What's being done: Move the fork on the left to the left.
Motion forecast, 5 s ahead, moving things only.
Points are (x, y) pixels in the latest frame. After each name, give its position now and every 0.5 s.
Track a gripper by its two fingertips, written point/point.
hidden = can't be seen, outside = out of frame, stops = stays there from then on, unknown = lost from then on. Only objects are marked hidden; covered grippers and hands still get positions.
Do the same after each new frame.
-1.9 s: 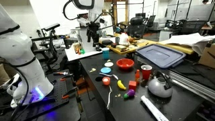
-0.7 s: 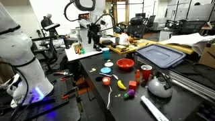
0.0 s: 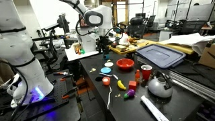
silver fork: (109, 75) (109, 75) (109, 75) (109, 75) (109, 75) (109, 75) (111, 73) (112, 69) (111, 64) (109, 59) (105, 57)
small blue plate: (106, 70) (106, 70) (106, 70) (106, 70) (106, 70) (106, 70) (110, 67) stops
gripper: (105, 58)/(100, 54) (108, 64)/(105, 59) (107, 70)/(108, 65) (107, 75)/(110, 71) (109, 79)/(113, 74) (111, 77)/(113, 75) (113, 75)/(113, 74) (115, 70)/(115, 70) (115, 64)/(115, 64) (113, 59)/(113, 59) (109, 57)/(108, 57)

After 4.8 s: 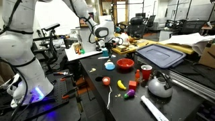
silver fork: (107, 57) (103, 57) (98, 57) (93, 56) (90, 56) (89, 57) stops
gripper: (110, 58)/(110, 57) (106, 58)/(106, 58) (101, 58)/(101, 58) (96, 57)/(96, 56) (93, 56)/(93, 56) (91, 57)/(91, 57) (92, 59)/(92, 58) (94, 57)/(95, 55) (98, 56)/(98, 54) (103, 59)/(103, 57) (108, 63)/(107, 60)

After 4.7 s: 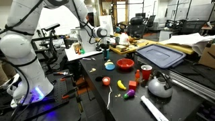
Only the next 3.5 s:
gripper: (105, 60)/(105, 58) (110, 64)/(108, 62) (112, 67)/(110, 64) (114, 69)/(111, 65) (115, 70)/(112, 65) (115, 66)/(111, 61) (112, 56)/(108, 52) (109, 47)/(104, 44)

